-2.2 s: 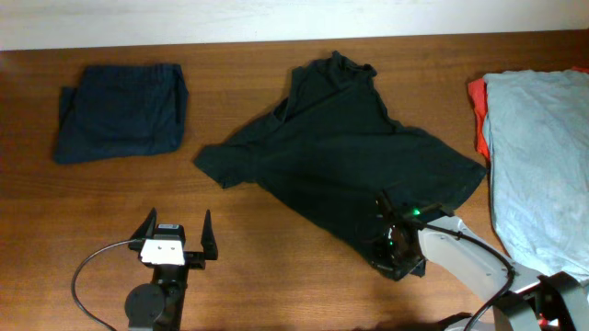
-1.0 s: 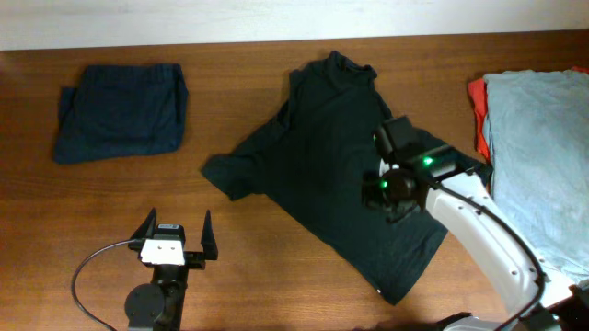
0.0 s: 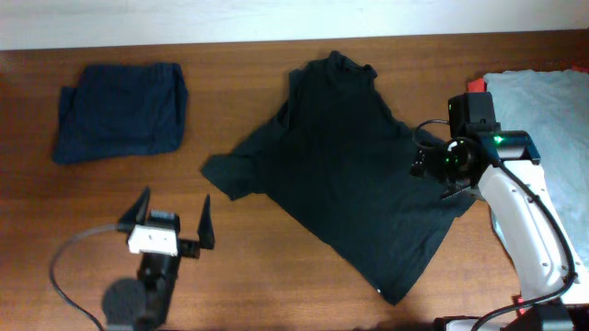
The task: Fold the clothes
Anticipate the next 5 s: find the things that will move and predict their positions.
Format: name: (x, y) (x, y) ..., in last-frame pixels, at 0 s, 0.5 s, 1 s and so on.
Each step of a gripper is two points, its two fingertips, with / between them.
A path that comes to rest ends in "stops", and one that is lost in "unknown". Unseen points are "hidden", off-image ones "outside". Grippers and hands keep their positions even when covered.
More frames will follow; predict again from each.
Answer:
robot's left gripper: (147, 190)/(203, 195) (198, 104)/(242, 119) (241, 90)/(279, 107) (263, 110)/(292, 123) (264, 111)/(288, 120) (265, 121)/(288, 130) (267, 127)/(287, 134) (272, 117)/(277, 119) (262, 115)/(263, 115) (238, 100)/(246, 102) (217, 106)/(229, 108)

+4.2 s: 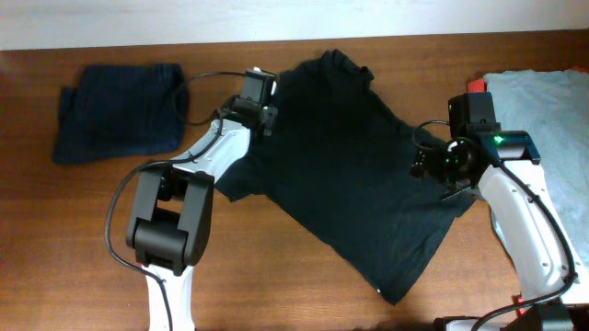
robot's left gripper: (250, 107)/(253, 108) (231, 100)/(239, 101) (234, 106)/(245, 109) (250, 106)/(250, 106) (247, 119)/(247, 119) (244, 116)/(244, 116) (221, 105)/(241, 110) (224, 112)/(224, 112) (228, 141)/(228, 141) (226, 158)/(226, 158) (220, 177)/(220, 177)

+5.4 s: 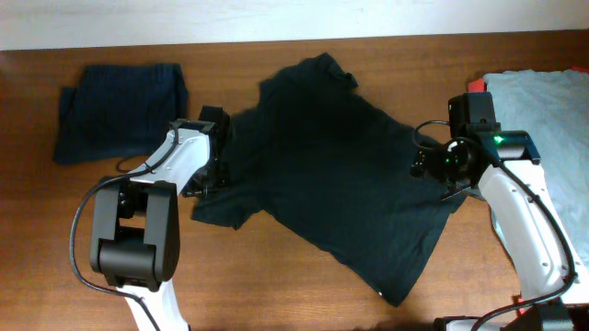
robot's left gripper: (204, 199)/(204, 199) (191, 221)/(191, 221) (193, 149)/(203, 147) (182, 127)/(226, 118) stops
robot's right gripper: (420, 168)/(465, 183) (420, 168)/(465, 183) (420, 168)/(465, 183) (419, 157)/(464, 172) (388, 103)/(396, 103) (315, 84)/(315, 84) (304, 71)/(304, 71) (303, 69)/(304, 69) (305, 84)/(305, 84) (316, 84)/(316, 84) (335, 64)/(336, 64)

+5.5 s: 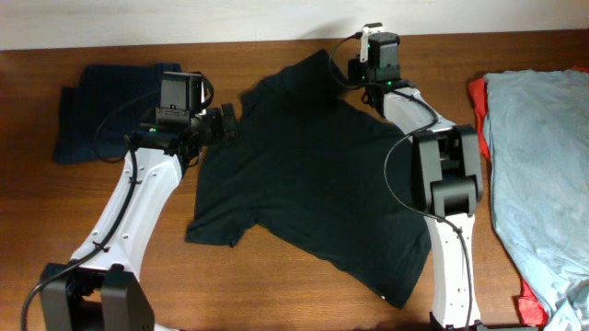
robot's left gripper: (183, 127)/(227, 118) (183, 127)/(227, 118) (183, 127)/(227, 118) (183, 127)/(227, 118) (183, 127)/(227, 118) (183, 127)/(227, 118) (183, 128)/(227, 119) (169, 165)/(212, 152) (167, 187)/(208, 170) (213, 132)/(216, 132) (257, 108)/(257, 108)
robot's right gripper: (360, 57)/(363, 56) (429, 71)/(434, 72) (465, 132)/(481, 136) (462, 150)/(462, 150) (461, 147)/(461, 147) (449, 220)/(450, 221) (417, 264)/(421, 266) (407, 252)/(411, 253) (385, 263)/(391, 265) (384, 225)/(391, 227) (453, 186)/(479, 204)

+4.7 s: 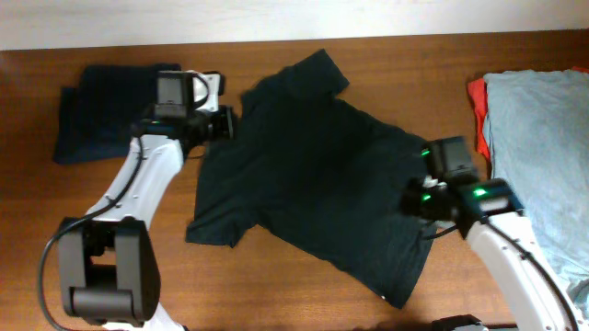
dark green t-shirt: (323, 177) (323, 177) (323, 177) (323, 177) (323, 177) (321, 177) (313, 172) (305, 168) (296, 165) stops
robot's left gripper: (235, 116)/(237, 116) (259, 88)/(259, 88) (264, 66)/(264, 66) (266, 81)/(266, 81) (261, 96)/(261, 96) (255, 98)/(255, 98) (242, 98)/(242, 98) (225, 99)/(225, 99) (208, 101)/(212, 100) (206, 77)/(227, 73) (182, 35)/(224, 24)
robot's right gripper: (410, 199)/(423, 205) (470, 180)/(504, 209) (471, 179)/(509, 211) (471, 179)/(509, 211) (471, 179)/(509, 211) (471, 179)/(509, 211) (471, 179)/(509, 211) (471, 179)/(509, 211) (471, 179)/(509, 211) (471, 178)/(509, 211) (480, 156)/(516, 188)

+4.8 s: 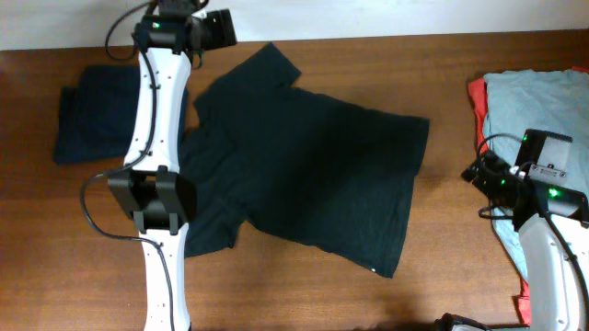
dark green t-shirt: (293, 163) (293, 163) (293, 163) (293, 163) (293, 163) (296, 161) (306, 154) (313, 151) stops
robot's left gripper: (192, 38)/(228, 29) (177, 39)/(219, 27) stops
robot's right gripper: (475, 168)/(512, 200) (471, 155)/(503, 182) (413, 149)/(414, 149) (399, 118)/(399, 118) (401, 133)/(401, 133) (403, 135)/(403, 135) (421, 115)/(421, 115) (420, 101)/(425, 102) (439, 77)/(453, 80) (474, 99)/(489, 103) (476, 152)/(490, 158)

